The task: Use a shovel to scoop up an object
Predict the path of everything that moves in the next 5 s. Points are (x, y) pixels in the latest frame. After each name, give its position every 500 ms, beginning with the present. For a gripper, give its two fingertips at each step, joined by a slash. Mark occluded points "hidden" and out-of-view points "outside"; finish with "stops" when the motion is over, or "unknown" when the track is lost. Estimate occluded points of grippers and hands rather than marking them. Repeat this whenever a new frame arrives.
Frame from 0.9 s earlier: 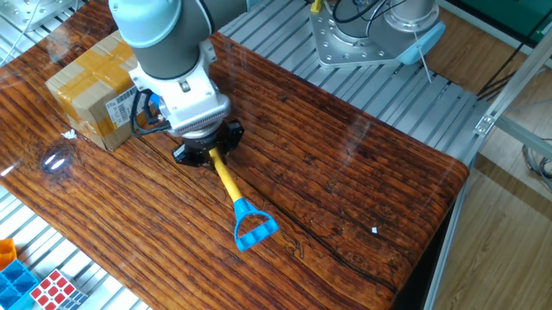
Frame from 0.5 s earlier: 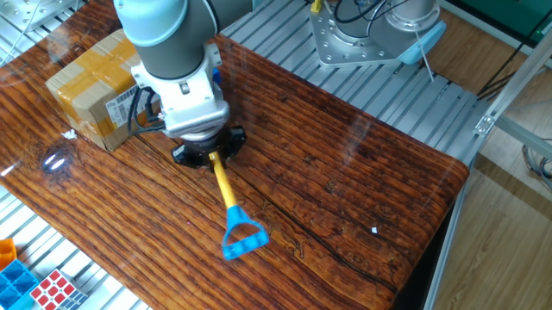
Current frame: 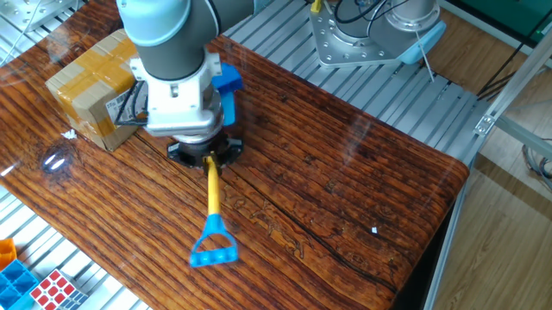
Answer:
blue and yellow toy shovel: (211, 160) (203, 161) (196, 161) (189, 162) (185, 158) (187, 156) (188, 157) (187, 158) (186, 156) (183, 146) (183, 146)
long blue toy brick: (214, 84) (227, 90) (232, 94) (236, 97) (235, 95) (239, 94) (240, 95) (239, 94) stops
gripper: (215, 172)/(215, 172) (205, 176)/(204, 176) (195, 174)/(194, 174) (187, 171)/(186, 171) (184, 163)/(183, 163) (188, 161)/(187, 161) (189, 162)/(189, 162) (187, 165)/(187, 164) (192, 160)/(182, 154) (193, 158)/(176, 149) (197, 163)/(173, 152)

